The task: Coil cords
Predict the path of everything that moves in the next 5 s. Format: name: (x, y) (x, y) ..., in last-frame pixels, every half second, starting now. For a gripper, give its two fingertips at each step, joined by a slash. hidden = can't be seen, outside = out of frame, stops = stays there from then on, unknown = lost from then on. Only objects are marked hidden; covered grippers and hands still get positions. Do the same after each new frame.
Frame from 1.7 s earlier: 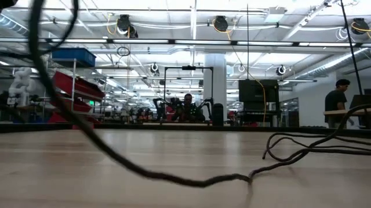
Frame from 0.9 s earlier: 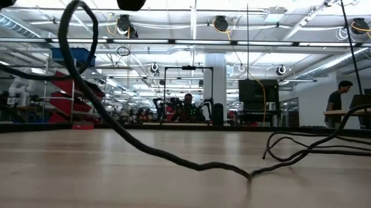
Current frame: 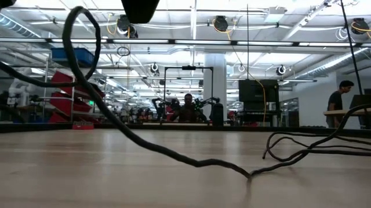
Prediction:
black cord: (154, 121) (209, 121) (197, 118) (203, 118) (207, 118) (205, 118) (219, 117) (232, 116) (239, 114) (241, 113) (217, 117)

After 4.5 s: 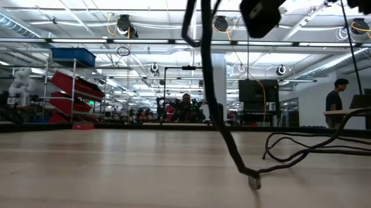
black cord: (241, 113) (217, 117) (224, 113) (250, 114) (254, 120) (252, 118) (247, 114) (250, 111) (255, 110) (268, 111) (279, 113)

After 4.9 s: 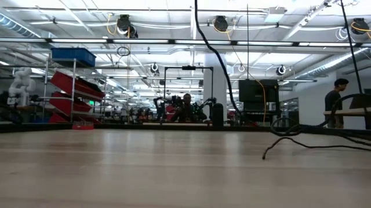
black cord: (278, 113) (284, 114) (290, 116) (293, 116) (297, 120) (280, 135) (273, 130) (266, 125) (261, 121) (261, 122) (266, 125)
right gripper: outside outside outside outside outside outside outside outside outside (144, 8)/(142, 1) (156, 37)/(153, 28)

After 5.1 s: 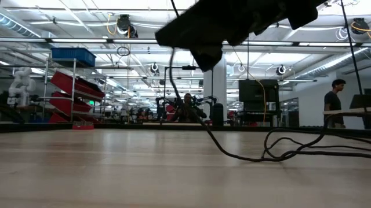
black cord: (267, 126) (272, 129) (278, 133) (284, 136) (274, 125) (264, 121) (260, 120) (260, 120) (260, 120) (262, 119) (254, 120)

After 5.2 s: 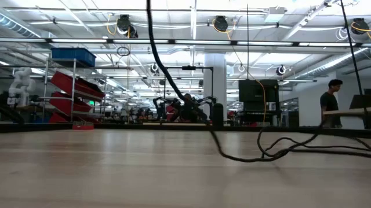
black cord: (250, 120) (255, 117) (270, 111) (267, 116) (265, 116) (260, 120) (253, 124) (244, 125) (235, 124) (237, 124) (238, 123)

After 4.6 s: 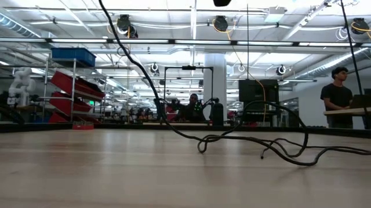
black cord: (238, 124) (239, 123) (233, 126) (232, 127) (245, 121) (253, 115) (230, 113) (211, 113) (215, 112) (217, 113) (217, 114)

